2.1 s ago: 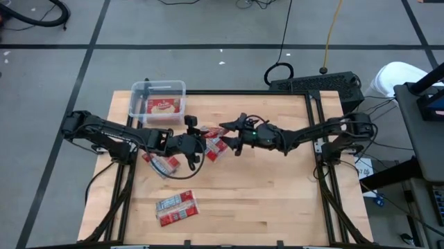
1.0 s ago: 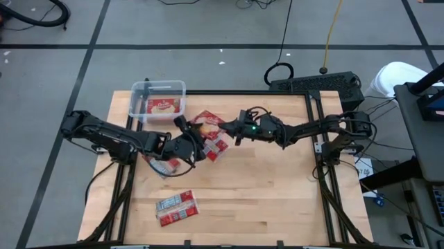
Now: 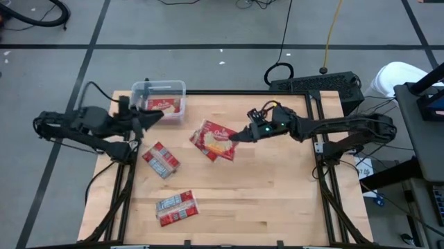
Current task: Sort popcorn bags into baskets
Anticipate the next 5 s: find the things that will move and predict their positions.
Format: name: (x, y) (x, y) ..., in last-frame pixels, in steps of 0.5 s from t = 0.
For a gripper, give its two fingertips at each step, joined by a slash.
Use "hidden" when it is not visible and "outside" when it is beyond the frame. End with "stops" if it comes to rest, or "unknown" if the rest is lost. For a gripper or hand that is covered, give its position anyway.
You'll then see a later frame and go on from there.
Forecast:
red popcorn bag: (218, 140) (222, 163) (225, 175) (227, 172) (221, 155) (207, 129) (193, 106) (174, 95) (162, 97) (159, 99) (162, 105)
robot's left gripper: (165, 113)/(167, 116) (184, 130)/(183, 137) (211, 156)/(209, 165) (219, 164)/(218, 170) (218, 155)/(218, 155) (205, 130)/(205, 131) (183, 104)/(183, 104) (167, 90)/(168, 91) (153, 93)/(153, 94) (153, 95)/(154, 96) (156, 103)/(157, 104)
robot's right gripper: (229, 137)/(229, 137) (236, 160)/(236, 160) (237, 171)/(237, 171) (238, 166)/(238, 166) (237, 154)/(237, 153) (246, 140)/(248, 134) (252, 127)/(254, 119) (252, 125)/(255, 119) (249, 124)/(252, 119) (245, 118)/(249, 114) (245, 119)/(248, 114)

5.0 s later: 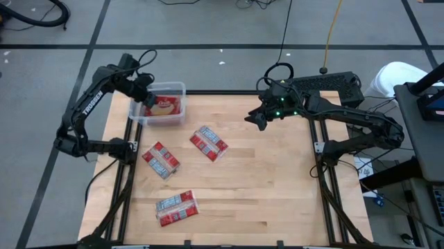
robot's left gripper: (156, 103)/(157, 104) (154, 102)/(156, 103) (153, 102)/(157, 104) (150, 98)/(156, 101) (144, 105)/(151, 108) (138, 109)/(145, 112) (163, 100)/(167, 104) (179, 114)/(182, 120) (191, 135)/(192, 141) (191, 140)/(193, 147) (188, 143)/(190, 150)
robot's right gripper: (245, 119)/(248, 114) (245, 119)/(248, 114) (245, 119)/(248, 114) (245, 119)/(248, 114) (245, 119)/(248, 114) (245, 119)/(248, 115) (245, 117)/(249, 114) (237, 125)/(242, 123) (230, 138)/(236, 134) (219, 143)/(223, 134) (220, 149)/(224, 140)

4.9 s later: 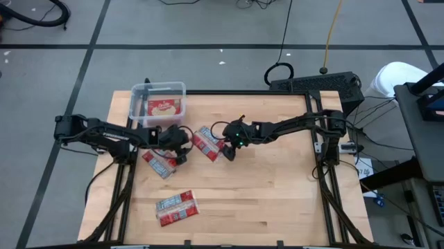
red popcorn bag: (209, 143) (209, 143) (211, 144) (212, 145) (212, 147) (210, 145) (205, 137) (205, 135) (206, 138) (211, 139) (221, 140)
robot's left gripper: (189, 142)/(191, 149) (192, 141)/(193, 146) (195, 142)/(197, 146) (195, 143)/(197, 147) (196, 145)/(198, 149) (200, 145)/(201, 149) (207, 141)/(209, 152) (208, 138)/(213, 151) (209, 137)/(211, 141) (210, 138)/(211, 139) (217, 138)/(218, 139)
robot's right gripper: (220, 150)/(224, 141) (220, 149)/(225, 140) (225, 150)/(231, 145) (224, 154)/(229, 152) (224, 150)/(225, 150) (222, 152)/(222, 152) (215, 140)/(215, 140) (213, 135)/(213, 135) (212, 134)/(212, 134) (214, 130)/(215, 132) (229, 119)/(231, 121)

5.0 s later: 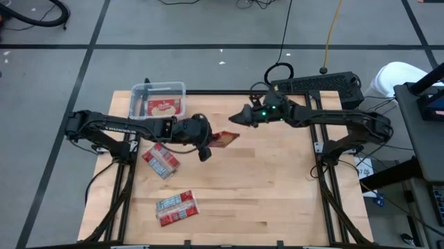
red popcorn bag: (221, 140) (230, 141) (228, 144) (227, 142) (226, 136) (230, 104) (225, 80) (228, 66) (227, 67) (224, 69) (200, 70)
robot's left gripper: (217, 138)/(218, 139) (224, 135)/(224, 136) (222, 137)/(222, 138) (222, 137)/(222, 138) (217, 114)/(219, 121) (197, 80)/(202, 91) (198, 82)/(202, 91) (205, 78)/(207, 87) (218, 79)/(220, 88) (214, 81)/(214, 82) (187, 79)/(188, 80)
robot's right gripper: (229, 119)/(231, 121) (243, 123)/(244, 120) (230, 131)/(231, 123) (224, 137)/(224, 133) (225, 131)/(225, 130) (231, 100)/(231, 99) (230, 74)/(230, 74) (235, 58)/(235, 58) (233, 61)/(233, 61) (232, 62)/(232, 62) (230, 79)/(231, 76)

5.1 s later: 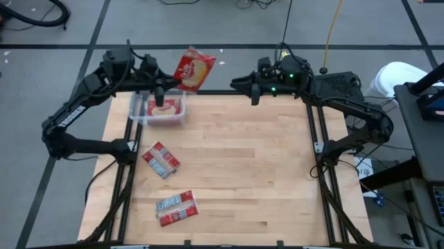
red popcorn bag: (194, 70) (179, 81) (166, 91) (162, 101) (162, 104) stops
robot's left gripper: (182, 80)/(182, 81) (168, 89)/(169, 90) (151, 96)/(152, 97) (152, 101)/(152, 102) (151, 102)/(152, 103) (148, 106)/(148, 108) (150, 103)/(151, 106) (152, 97)/(154, 103) (159, 104)/(162, 109) (173, 113)/(175, 119) (183, 124)/(186, 129)
robot's right gripper: (231, 84)/(232, 81) (238, 98)/(240, 94) (241, 102)/(243, 98) (241, 102)/(243, 98) (241, 102)/(243, 98) (240, 102)/(243, 99) (240, 102)/(243, 99) (240, 101)/(242, 98) (240, 101)/(242, 97) (240, 101)/(242, 98) (251, 110)/(252, 106)

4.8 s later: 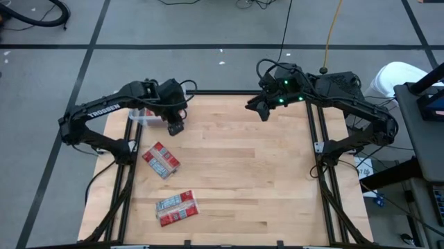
red popcorn bag: (161, 160) (161, 160) (161, 160) (161, 160) (161, 160) (161, 160) (163, 160) (165, 160) (180, 161) (202, 162) (224, 164)
robot's left gripper: (181, 118)/(183, 124) (184, 141)/(189, 145) (182, 160)/(188, 163) (173, 170)/(180, 171) (168, 173)/(176, 175) (168, 165)/(178, 170) (168, 164)/(175, 169) (172, 166)/(172, 166) (188, 166)/(188, 166) (203, 167)/(203, 167) (222, 170)/(222, 170)
robot's right gripper: (245, 106)/(247, 103) (256, 113)/(257, 109) (265, 131)/(264, 126) (271, 141)/(270, 136) (264, 134)/(264, 129) (255, 127)/(255, 123) (253, 126)/(253, 122) (251, 125)/(251, 122) (248, 127)/(249, 123) (245, 141)/(246, 137) (248, 155)/(248, 150)

